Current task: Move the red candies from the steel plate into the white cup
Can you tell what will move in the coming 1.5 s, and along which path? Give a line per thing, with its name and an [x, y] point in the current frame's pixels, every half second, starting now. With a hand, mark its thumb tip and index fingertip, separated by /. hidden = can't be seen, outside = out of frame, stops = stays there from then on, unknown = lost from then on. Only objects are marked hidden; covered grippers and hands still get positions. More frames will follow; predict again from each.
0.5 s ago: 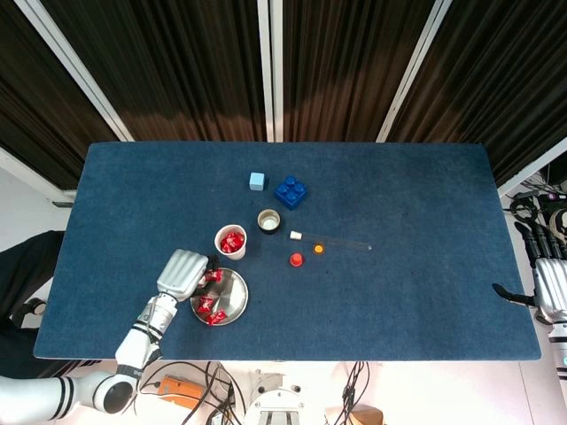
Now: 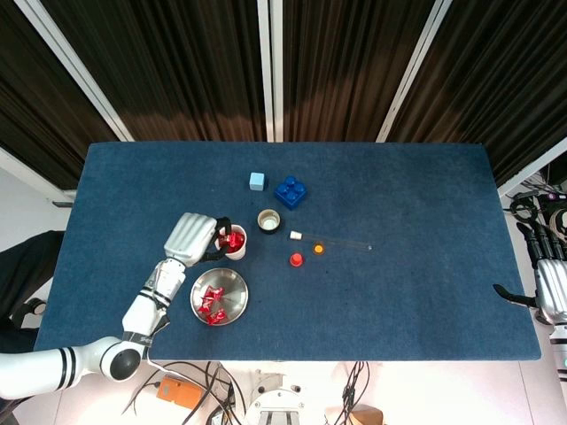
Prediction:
left robot hand: [226, 247]/[228, 234] [231, 248]/[233, 232] [195, 247]/[197, 216] [122, 253]/[116, 213]

